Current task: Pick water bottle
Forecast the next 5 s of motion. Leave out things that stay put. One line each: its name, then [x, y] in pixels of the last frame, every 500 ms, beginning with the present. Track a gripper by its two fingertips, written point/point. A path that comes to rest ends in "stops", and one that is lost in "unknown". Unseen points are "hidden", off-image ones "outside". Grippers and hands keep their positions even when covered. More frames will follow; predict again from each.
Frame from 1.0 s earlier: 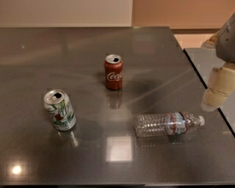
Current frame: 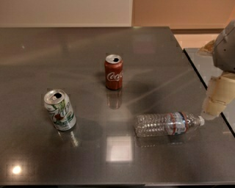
clear plastic water bottle: [167, 124] [167, 124] [167, 124] [167, 124] [167, 124] [167, 124] [167, 125] [167, 123] [168, 115] [168, 104] [167, 92]
robot gripper: [198, 53]/[207, 117] [188, 64]/[204, 129] [182, 72]/[201, 137] [178, 80]/[199, 143] [174, 87]/[196, 150] [174, 96]/[192, 150] [173, 112]/[182, 139] [173, 111]/[180, 135] [175, 103]/[182, 126] [176, 91]/[183, 116] [176, 80]/[184, 105]

